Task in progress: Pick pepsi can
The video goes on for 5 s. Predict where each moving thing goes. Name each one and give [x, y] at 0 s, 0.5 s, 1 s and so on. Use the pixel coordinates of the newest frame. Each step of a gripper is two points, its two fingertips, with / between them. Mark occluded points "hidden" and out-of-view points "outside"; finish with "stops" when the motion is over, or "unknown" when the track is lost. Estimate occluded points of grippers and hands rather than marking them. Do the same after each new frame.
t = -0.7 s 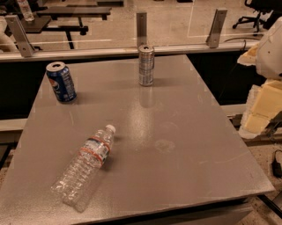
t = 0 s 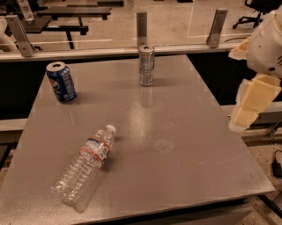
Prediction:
blue pepsi can: [61, 83] [61, 83] [61, 83] [61, 83] [61, 83] [61, 83] [61, 83] [61, 83] [60, 81] [60, 76] [57, 67]
robot gripper with yellow fingers: [236, 128]/[231, 54] [190, 109]/[191, 39] [143, 96]/[151, 31] [100, 88]/[115, 30] [75, 87]/[90, 36] [65, 90]/[81, 43] [57, 92]/[72, 49] [49, 93]/[64, 54] [46, 88]/[53, 60] [45, 79]/[46, 60] [42, 67]/[42, 47]

